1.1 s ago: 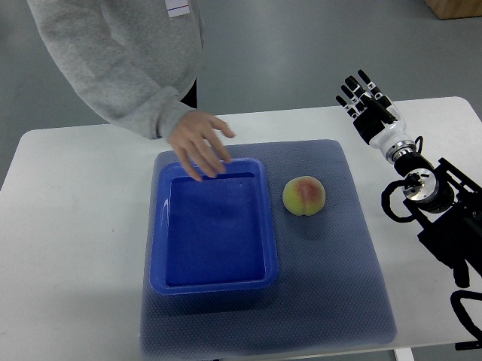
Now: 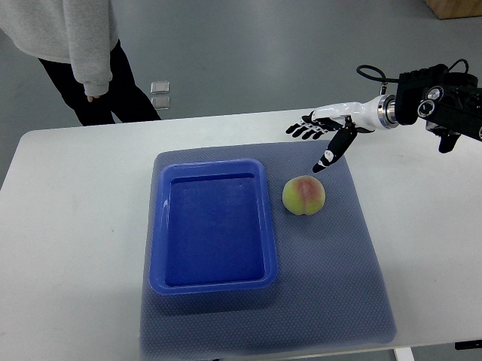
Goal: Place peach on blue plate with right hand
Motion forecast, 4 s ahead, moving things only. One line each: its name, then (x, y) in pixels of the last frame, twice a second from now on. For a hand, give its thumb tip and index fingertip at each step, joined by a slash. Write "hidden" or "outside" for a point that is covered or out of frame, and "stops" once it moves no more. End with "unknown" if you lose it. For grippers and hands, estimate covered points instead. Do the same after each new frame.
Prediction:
yellow-red peach: (304, 196) (304, 196) (304, 195) (312, 169) (333, 106) (261, 122) (213, 186) (207, 209) (206, 210)
right black-and-white robot hand: (315, 170)/(287, 132) (313, 198)/(283, 162) (313, 213)/(287, 177) (321, 189)/(298, 152) (342, 131)/(314, 87) (272, 145)/(244, 103) (224, 205)/(201, 166) (217, 218)/(189, 180) (244, 131)/(235, 89)

